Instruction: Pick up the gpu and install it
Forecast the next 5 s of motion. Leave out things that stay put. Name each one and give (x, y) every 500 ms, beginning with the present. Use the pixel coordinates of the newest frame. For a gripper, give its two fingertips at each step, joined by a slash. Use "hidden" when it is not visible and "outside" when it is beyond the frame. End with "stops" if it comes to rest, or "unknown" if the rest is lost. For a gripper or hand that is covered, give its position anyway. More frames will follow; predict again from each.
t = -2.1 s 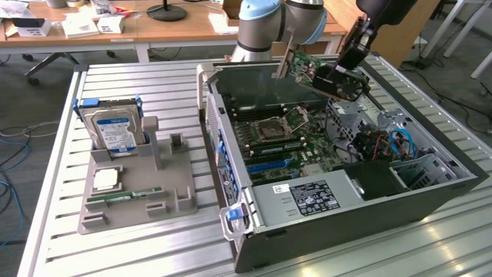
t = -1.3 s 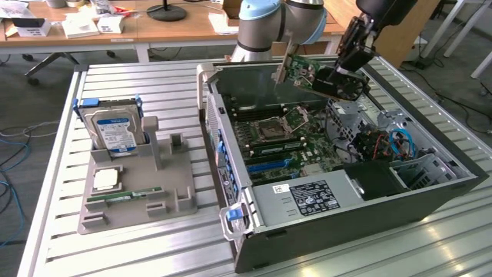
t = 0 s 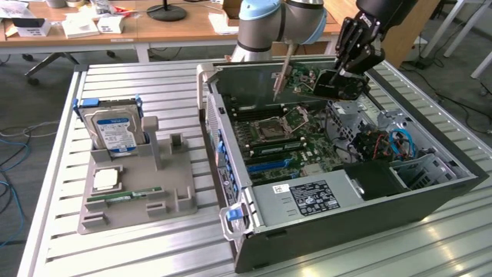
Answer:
green graphics card: (321, 80) (321, 82) (321, 83) (321, 85) (321, 87) (320, 88) (320, 90) (319, 92) (318, 95) (317, 99) (316, 101)
gripper: (333, 78)/(335, 84) (333, 80)/(336, 85) (333, 81)/(337, 86) (333, 81)/(337, 86) (333, 82)/(337, 87) (334, 83)/(338, 88) (333, 84)/(338, 89) (332, 86)/(336, 91) (329, 89)/(333, 94) (327, 91)/(332, 97) (326, 93)/(331, 99)

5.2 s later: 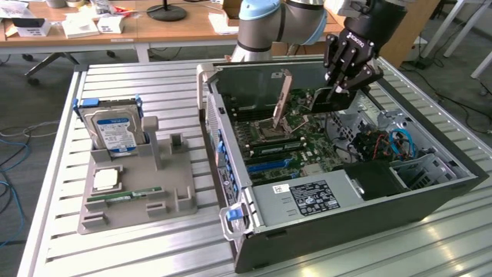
green graphics card: (315, 102) (313, 103) (309, 105) (306, 107) (302, 110) (299, 113) (296, 115) (295, 117) (295, 118) (294, 120) (293, 122)
gripper: (326, 94)/(330, 100) (324, 96)/(328, 101) (321, 98)/(325, 103) (318, 100)/(322, 106) (314, 104)/(318, 109) (311, 107)/(314, 112) (308, 109)/(312, 115) (307, 111)/(311, 117) (307, 111)/(311, 117) (306, 114)/(310, 119) (305, 117)/(308, 122)

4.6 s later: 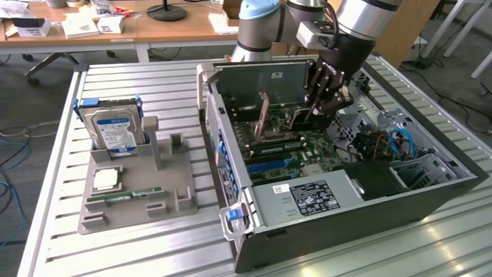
green graphics card: (294, 120) (293, 123) (292, 124) (293, 126) (293, 128) (292, 130) (290, 133) (289, 136) (288, 138) stops
gripper: (306, 114)/(309, 120) (305, 117)/(308, 123) (305, 118)/(308, 124) (306, 121)/(309, 126) (305, 123)/(309, 128) (304, 125)/(308, 131) (303, 126)/(307, 132) (301, 129)/(305, 135) (300, 132)/(303, 138) stops

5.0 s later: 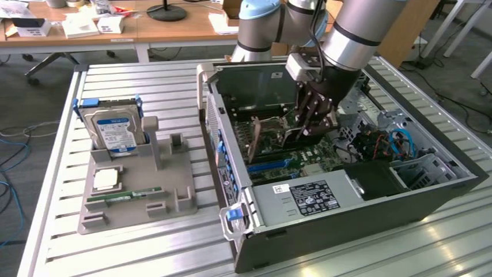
green graphics card: (285, 139) (284, 142) (283, 143) (283, 143) (281, 144) (278, 146) (277, 147) (276, 148) stops
gripper: (297, 133)/(301, 139) (295, 136)/(299, 141) (295, 137)/(298, 143) (295, 138)/(298, 143) (293, 138)/(296, 144) (289, 140)/(293, 146) (288, 143)/(291, 149) stops

